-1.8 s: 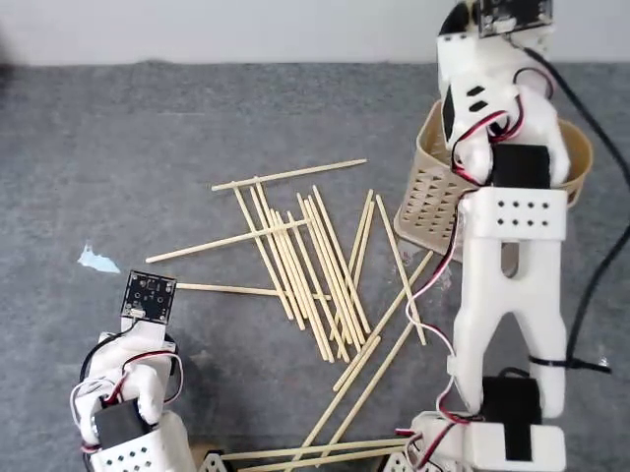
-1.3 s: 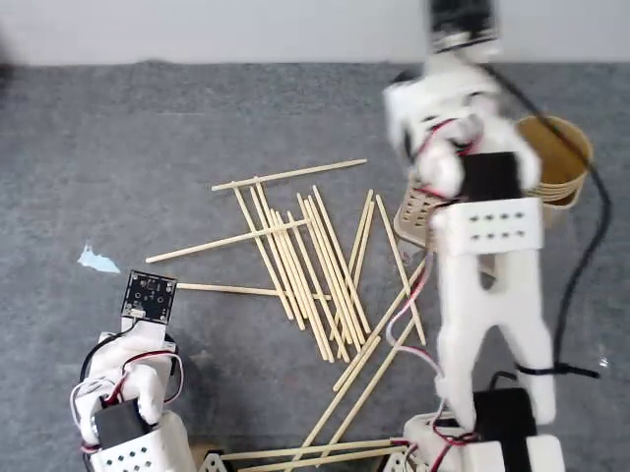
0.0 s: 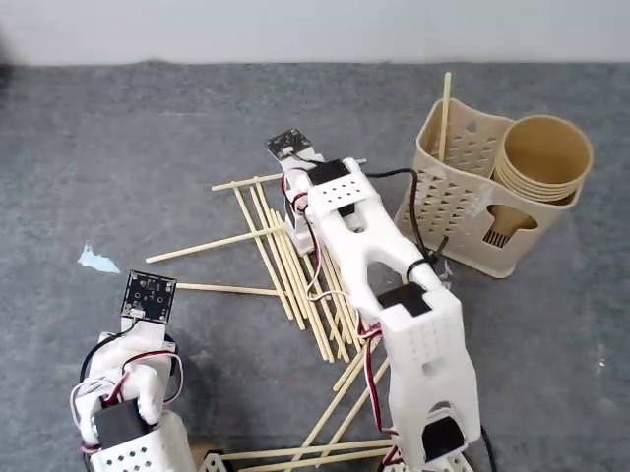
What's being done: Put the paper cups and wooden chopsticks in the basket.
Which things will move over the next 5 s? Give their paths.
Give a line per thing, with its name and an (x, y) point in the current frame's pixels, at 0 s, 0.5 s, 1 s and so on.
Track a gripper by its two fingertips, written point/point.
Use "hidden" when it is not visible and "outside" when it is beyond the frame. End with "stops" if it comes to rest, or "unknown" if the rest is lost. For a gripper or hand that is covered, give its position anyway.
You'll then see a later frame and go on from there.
wooden chopstick: (228, 241) (221, 246) (214, 251) stops
wooden chopstick: (337, 269) (338, 269) (339, 269) (339, 253) (349, 206) (433, 93) (469, 102) (458, 131) (445, 140) stops
wooden chopstick: (343, 259) (343, 259) (343, 259) (345, 246) (360, 221) (377, 258) stops
right gripper: (317, 254)/(345, 243) (322, 249)/(341, 241) (328, 244)/(338, 240) (331, 224)/(339, 221) (341, 177)/(348, 174) (418, 39)/(429, 37) (473, 36)/(483, 36) (459, 64)/(486, 62) (362, 156)/(391, 149) (329, 198)/(352, 191) (316, 225)/(333, 219)

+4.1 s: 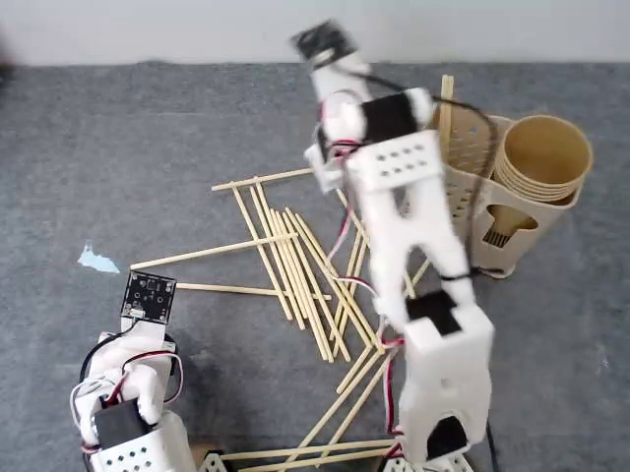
wooden chopstick: (316, 286) (321, 284) (327, 282) (333, 274) (340, 256) (383, 187) (424, 126) (456, 92) (469, 102) (463, 127) (453, 142)
wooden chopstick: (328, 277) (329, 277) (330, 276) (334, 268) (341, 251) (384, 180) (425, 116) (458, 82) (469, 92) (463, 116) (454, 130)
wooden chopstick: (340, 283) (340, 283) (340, 283) (342, 277) (348, 262) (341, 264) (333, 268) (321, 275) (316, 278) stops
right gripper: (340, 177)/(368, 169) (326, 203)/(348, 197) (313, 230)/(329, 224) (306, 235)/(317, 231) (309, 209)/(318, 206) (355, 114)/(366, 110) (403, 33)/(416, 30) (459, 9)/(470, 9) (478, 38)/(489, 38) (467, 76)/(478, 76) (452, 96)/(464, 95)

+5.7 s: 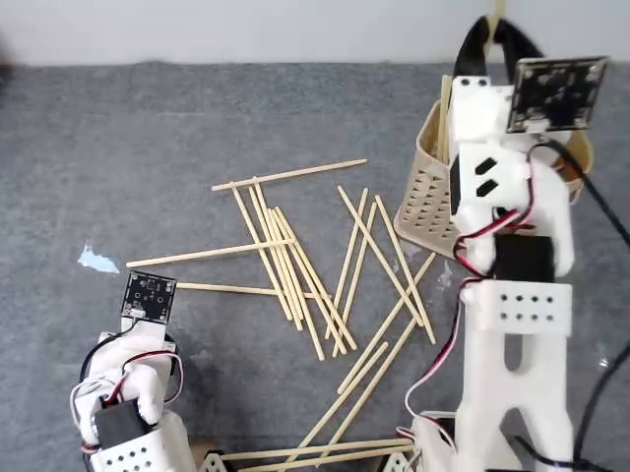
wooden chopstick: (309, 281) (309, 281) (309, 281) (309, 281) (309, 281) (309, 281) (326, 281) (340, 254) (352, 220) (435, 118) (468, 98)
wooden chopstick: (474, 103) (440, 147) stops
wooden chopstick: (476, 93) (434, 135) stops
wooden chopstick: (316, 278) (316, 278) (316, 278) (316, 278) (316, 278) (315, 278) (329, 278) (343, 251) (356, 216) (436, 113) (470, 94)
right gripper: (487, 17)/(499, 18) (474, 67)/(517, 67) (340, 187)/(379, 175) (304, 241)/(332, 229) (297, 253)/(320, 242) (293, 263)/(311, 254) (314, 261)/(324, 256) (332, 237)/(341, 233) (349, 208)/(358, 205) (428, 80)/(440, 78) (475, 27)/(490, 26)

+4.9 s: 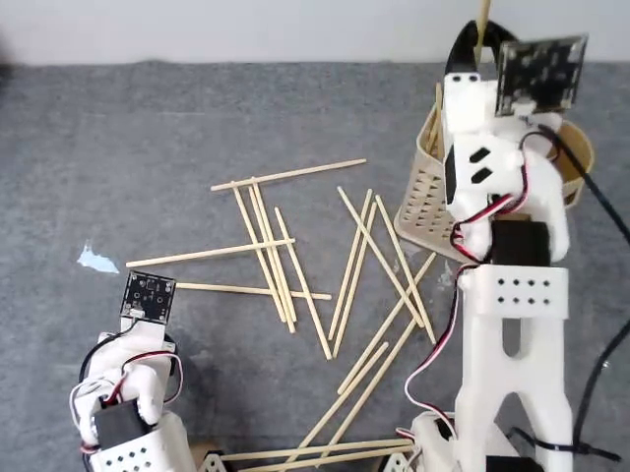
wooden chopstick: (211, 253) (211, 253) (211, 253) (211, 250) (211, 235) (212, 220) (211, 219) (209, 220) (200, 225) stops
wooden chopstick: (259, 252) (259, 252) (259, 252) (259, 251) (257, 250) (255, 249) (265, 243) (282, 224) (340, 148) (437, 84) (456, 84)
wooden chopstick: (272, 260) (272, 260) (272, 260) (271, 259) (268, 259) (266, 258) (277, 257) (295, 242) (357, 213) (471, 317) (490, 306)
wooden chopstick: (275, 249) (275, 249) (275, 249) (273, 249) (268, 248) (262, 247) (269, 244) (284, 226) (343, 150) (440, 84) (459, 84)
wooden chopstick: (468, 98) hidden hidden (451, 142) (451, 142) (451, 142) (451, 142) (451, 142) (451, 142) hidden (451, 142)
wooden chopstick: (470, 94) hidden hidden (461, 139) (461, 139) (461, 139) (461, 139) (461, 139) (461, 139) hidden hidden
right gripper: (475, 21)/(486, 21) (472, 51)/(505, 45) (375, 166)/(405, 156) (294, 258)/(320, 245) (279, 260)/(298, 249) (264, 262)/(276, 254) (273, 256)/(284, 249) (290, 239)/(300, 232) (345, 157)/(357, 152) (414, 36)/(429, 33) (445, 64)/(459, 63)

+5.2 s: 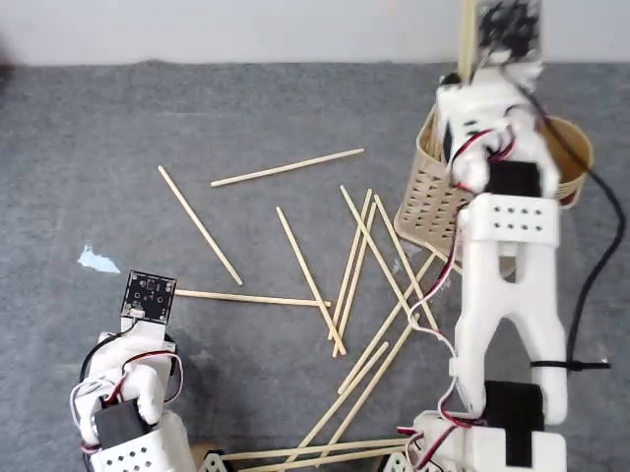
wooden chopstick: (464, 84) (462, 125) (462, 145) stops
wooden chopstick: (467, 84) (457, 125) (453, 144) stops
wooden chopstick: (311, 281) (311, 281) (311, 281) (311, 281) (311, 281) (308, 282) (283, 299) (260, 313) (259, 315) (259, 315) (258, 309)
right gripper: (458, 75)/(471, 75) (440, 100)/(474, 96) (372, 164)/(414, 154) (331, 204)/(362, 194) (307, 228)/(326, 221) (282, 251)/(291, 246) (251, 271)/(258, 265) (222, 298)/(232, 287) (217, 309)/(230, 293) (219, 305)/(228, 293) (220, 292)/(225, 285)

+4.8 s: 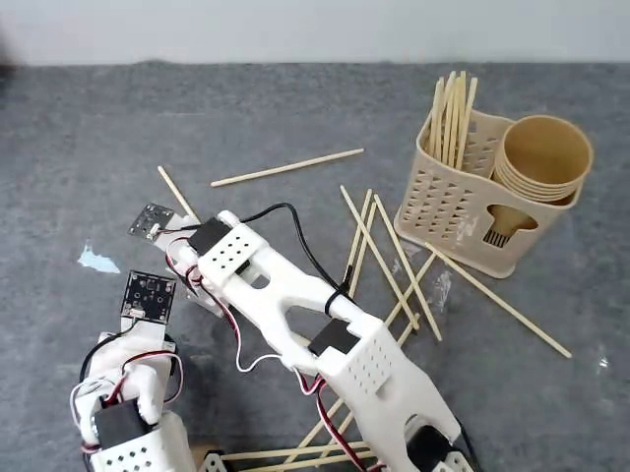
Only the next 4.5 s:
wooden chopstick: (249, 311) (239, 287) (281, 213) (379, 133) hidden (480, 74) (474, 93) (453, 140) stops
wooden chopstick: (259, 316) (256, 298) (298, 231) (389, 152) hidden (472, 103) (471, 113) (447, 146) stops
right gripper: (220, 301)/(225, 294) (220, 279)/(225, 272) (273, 205)/(280, 200) (348, 81)/(360, 76) (458, 0)/(469, 0) (494, 0)/(504, 0) (476, 49)/(487, 49) (472, 91)/(517, 93) (452, 257)/(495, 256) (406, 339)/(442, 334)

